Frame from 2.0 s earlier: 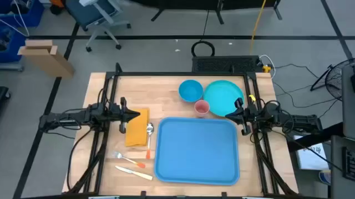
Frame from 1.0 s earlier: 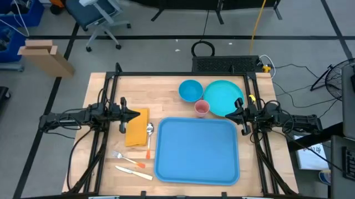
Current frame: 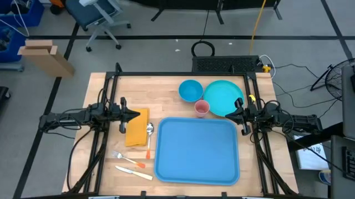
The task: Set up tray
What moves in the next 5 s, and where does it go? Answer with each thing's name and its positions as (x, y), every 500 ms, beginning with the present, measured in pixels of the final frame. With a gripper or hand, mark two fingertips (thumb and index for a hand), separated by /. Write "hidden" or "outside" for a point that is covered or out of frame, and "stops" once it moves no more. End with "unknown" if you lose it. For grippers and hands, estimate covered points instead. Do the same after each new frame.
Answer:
robot's right gripper: (224, 117)/(224, 117) (224, 117)/(224, 117) (224, 117)/(224, 117) (224, 117)/(224, 117) (224, 117)/(224, 117) (226, 108)/(226, 108) (235, 85)/(236, 85) (233, 84)/(240, 81) (233, 82)/(239, 79) (229, 81)/(233, 78) (231, 87)/(235, 84)

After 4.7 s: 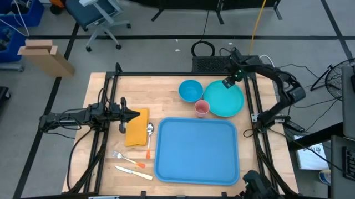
teal plate: (224, 98) (224, 97) (225, 96) (222, 87) (219, 77) (217, 96) (215, 121) (217, 144) (216, 151) stops
robot's right gripper: (229, 84)/(233, 81) (234, 87)/(237, 84) (233, 89)/(235, 87) (232, 84)/(232, 84) (236, 70)/(236, 70) (232, 71)/(232, 71) (224, 96)/(224, 96) (222, 123)/(222, 123) (220, 130)/(220, 130) stops

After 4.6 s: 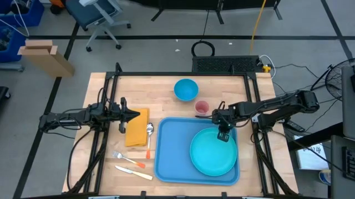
hand on the left: outside outside outside outside outside outside outside (170, 197)/(162, 189) (169, 192)/(161, 185) (168, 187)/(161, 182) (168, 187)/(163, 184)
robot's left gripper: (140, 114)/(140, 114) (140, 114)/(140, 114) (140, 114)/(140, 114) (140, 113)/(140, 114) (140, 111)/(140, 112) (144, 100)/(145, 101) (168, 82)/(169, 83) (180, 72)/(185, 82) (178, 73)/(183, 83) (177, 75)/(182, 84) (178, 77)/(182, 86)
robot's right gripper: (219, 131)/(219, 131) (219, 131)/(219, 129) (220, 133)/(220, 130) (214, 122)/(214, 122) (212, 112)/(212, 112) (213, 112)/(213, 112) stops

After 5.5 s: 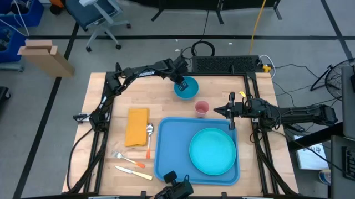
blue bowl: (186, 87) (183, 83) (183, 106) (189, 135) (201, 145) (203, 145) (204, 138) (201, 107) (197, 89) (200, 91) (203, 93)
robot's left gripper: (182, 80)/(182, 81) (180, 74)/(180, 75) (178, 90)/(178, 90) (194, 121)/(194, 121) (206, 132)/(206, 132) (215, 135)/(215, 135) (205, 124)/(205, 124) (195, 92)/(195, 93) (189, 74)/(189, 75) (195, 78)/(195, 78) (196, 81)/(197, 81)
robot's right gripper: (214, 109)/(214, 109) (214, 109)/(214, 109) (214, 109)/(214, 109) (219, 113)/(219, 113) (220, 103)/(220, 103) (220, 102)/(220, 102) (220, 102)/(220, 102) (214, 94)/(214, 94) (209, 95)/(214, 86) (208, 87)/(216, 78) (207, 86)/(210, 83)

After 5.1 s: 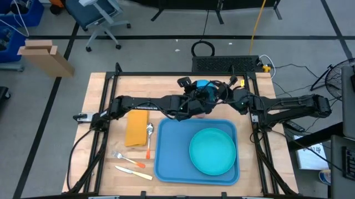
blue bowl: (204, 93) (206, 97) (207, 100) (212, 112) (218, 130) (214, 150) (214, 150) stops
robot's left gripper: (196, 81)/(197, 81) (197, 81)/(199, 86) (161, 82)/(168, 91) (171, 116)/(171, 116) (155, 113)/(155, 114) (153, 114)/(153, 114) stops
robot's right gripper: (209, 84)/(210, 83) (209, 85)/(209, 85) (212, 86)/(212, 86) (211, 96)/(211, 96) (216, 111)/(216, 111) (211, 136)/(211, 136) (209, 137)/(209, 137) (212, 139)/(212, 139) (212, 140)/(212, 140) stops

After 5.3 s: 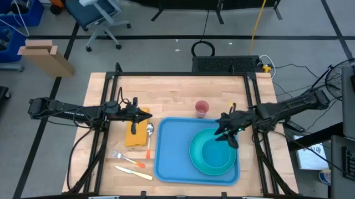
robot's left gripper: (153, 116)/(153, 116) (153, 116)/(153, 116) (152, 115)/(152, 116) (152, 109)/(153, 109) (180, 104)/(180, 105) (202, 107)/(200, 117) (204, 108)/(199, 119) (203, 107)/(199, 116) (202, 109)/(200, 114) (200, 113)/(199, 113) (193, 135)/(192, 135)
robot's right gripper: (216, 140)/(215, 135) (222, 127)/(222, 126) (219, 119)/(219, 119) (220, 115)/(220, 115) stops

